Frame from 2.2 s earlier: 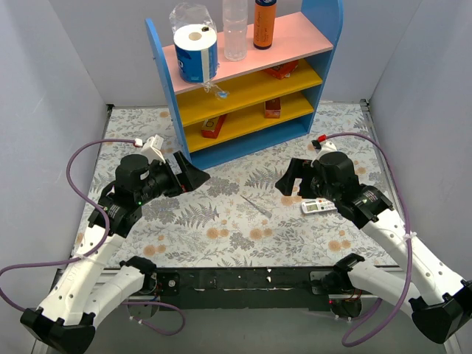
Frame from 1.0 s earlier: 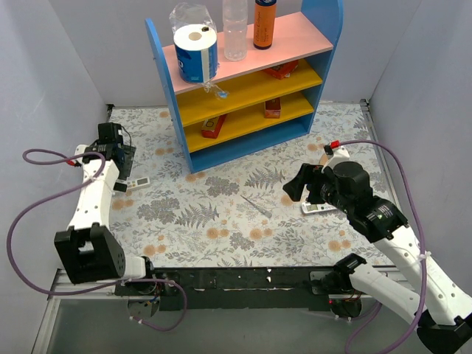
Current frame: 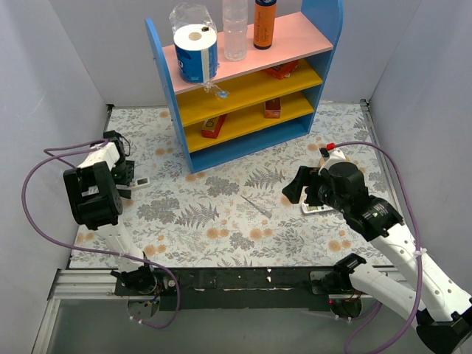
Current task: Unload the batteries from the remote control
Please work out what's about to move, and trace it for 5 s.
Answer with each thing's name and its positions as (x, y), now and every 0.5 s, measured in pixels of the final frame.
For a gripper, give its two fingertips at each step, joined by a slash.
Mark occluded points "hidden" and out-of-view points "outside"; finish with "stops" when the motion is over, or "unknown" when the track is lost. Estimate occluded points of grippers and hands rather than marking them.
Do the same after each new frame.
slim white remote control: (131, 185) (130, 192) (148, 198) (189, 193) (216, 185) (226, 185) (233, 190) (243, 198) (245, 204) (240, 208) (238, 207)
white battery cover: hidden hidden hidden hidden hidden hidden hidden (242, 184) (243, 192) (237, 195) (236, 193)
robot's left gripper: (128, 199)/(130, 179) (130, 202)/(131, 192) (145, 205)/(147, 195) (199, 197)/(203, 190) (220, 192)/(221, 187) (231, 192)/(231, 190) (232, 195)/(232, 189) (221, 187)/(233, 180) (219, 197)/(233, 189) (221, 199)/(235, 191) (222, 203)/(234, 195)
robot's right gripper: (284, 189)/(304, 190) (283, 190)/(303, 190) (269, 201)/(284, 196) (245, 202)/(254, 197) (225, 213)/(229, 208) (221, 207)/(222, 204) (226, 210)/(228, 207) (242, 215)/(249, 212) (246, 224)/(253, 221) (237, 229)/(245, 225) (238, 227)/(245, 223)

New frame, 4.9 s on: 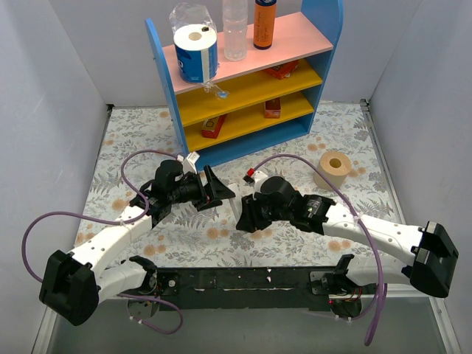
slim white remote control: (238, 206) (240, 208) (240, 207) (240, 207) (241, 213) (241, 218) (241, 224) (238, 231) (237, 235) stops
white battery cover: (235, 193) (238, 194) (238, 193) (238, 193) (240, 197) (241, 202) (242, 207) (239, 215) (238, 218) stops
robot's left gripper: (222, 202)/(234, 193) (222, 210)/(234, 201) (223, 211)/(234, 203) (239, 214)/(245, 211) (241, 217)/(244, 215) (243, 228)/(245, 227) (244, 231)/(245, 231) (240, 239)/(241, 238) (239, 242)/(240, 241) stops
robot's right gripper: (237, 226)/(244, 222) (239, 225)/(246, 222) (235, 224)/(243, 223) (233, 224)/(240, 223) (236, 221)/(251, 214) (244, 204)/(257, 195) (239, 208)/(245, 201) (242, 218)/(248, 204) (239, 222)/(241, 204) (236, 223)/(236, 208) (239, 232)/(236, 215)

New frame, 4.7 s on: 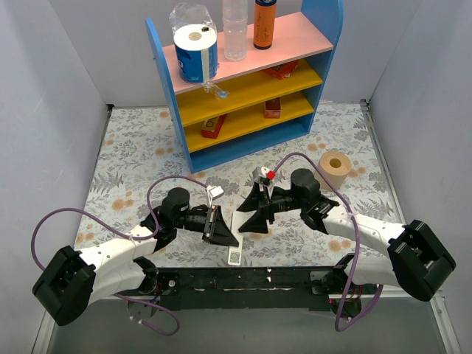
slim white remote control: (236, 238) (236, 238) (235, 239) (236, 239) (236, 238) (235, 239) (234, 232) (222, 222) (205, 214) (201, 206) (203, 206)
white battery cover: (238, 221) (238, 221) (239, 221) (239, 219) (239, 218) (239, 222) (251, 252) (260, 277) stops
robot's left gripper: (238, 245)/(239, 244) (238, 245)/(239, 244) (237, 248)/(238, 248) (237, 247)/(238, 246) (237, 247)/(238, 246) (237, 246)/(238, 245) (238, 246)/(239, 245) (224, 226)/(227, 224) (206, 218)/(209, 215) (201, 210)/(205, 208) (204, 211)/(207, 208)
robot's right gripper: (238, 229)/(236, 212) (237, 231)/(235, 215) (236, 227)/(235, 220) (235, 225)/(235, 216) (236, 219)/(236, 214) (237, 214)/(237, 210) (240, 202)/(240, 202) (249, 191)/(252, 189) (248, 253)/(261, 245) (247, 277)/(266, 266) (247, 281)/(268, 269)

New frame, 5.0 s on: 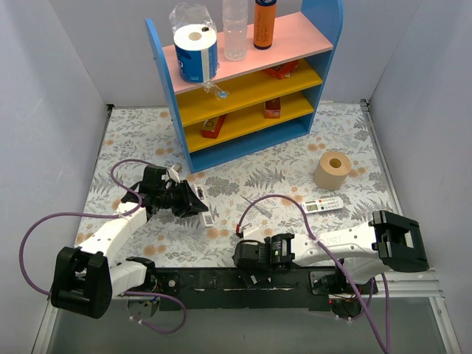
robot's right gripper: (247, 281)/(268, 269) (249, 285)/(269, 272) (255, 283)/(269, 274) (253, 270)/(257, 268) (246, 272)/(263, 263) (244, 282)/(263, 271) (240, 283)/(259, 273) (241, 285)/(261, 275) stops

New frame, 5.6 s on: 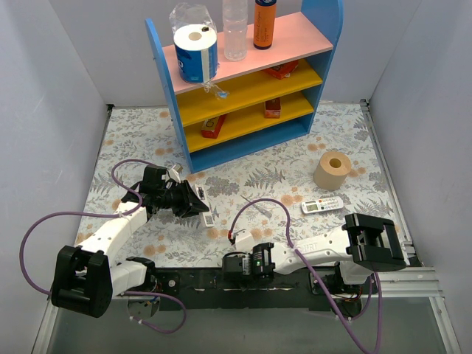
slim white remote control: (204, 206) (204, 206) (204, 206) (204, 207) (200, 207) (200, 206) (200, 206) (200, 206) (201, 208) (205, 215) (206, 219)
robot's left gripper: (205, 211)/(208, 209) (205, 211)/(208, 209) (204, 211)/(208, 209) (204, 212)/(208, 210) (201, 211)/(204, 208) (201, 211)/(204, 208) (201, 211)/(204, 208) (201, 211)/(204, 208) (201, 212)/(204, 209) (206, 219)/(210, 217) (204, 225)/(210, 220)
robot's right gripper: (245, 283)/(261, 275) (249, 275)/(262, 268) (249, 274)/(260, 259) (250, 280)/(251, 260) (254, 287)/(249, 267) (249, 273)/(248, 267) (250, 264)/(249, 260) (250, 263)/(249, 255) (250, 254)/(250, 247) (249, 248)/(250, 242) (251, 236)/(255, 230)

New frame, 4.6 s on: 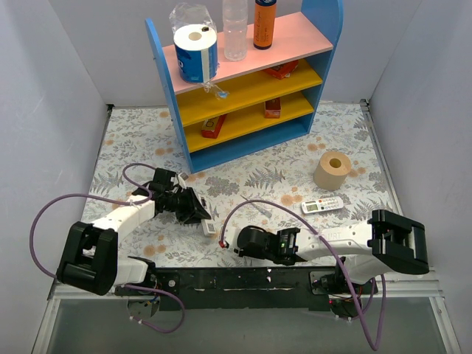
robot's left gripper: (206, 220)/(210, 217) (202, 226)/(210, 219) (196, 216)/(206, 208) (199, 215)/(202, 213) (195, 219)/(196, 218) (176, 207)/(196, 192) (188, 204)/(209, 196) (191, 201)/(211, 195) (191, 201)/(211, 195) (192, 202)/(213, 196) (198, 204)/(218, 199)
robot's right gripper: (250, 246)/(251, 240) (251, 236)/(254, 229) (250, 227)/(256, 221) (252, 221)/(257, 216) (257, 217)/(263, 213) (276, 212)/(283, 210) (310, 200)/(325, 210) (319, 199)/(331, 213) (318, 198)/(330, 213) (321, 208)/(330, 219) (317, 199)/(327, 208)

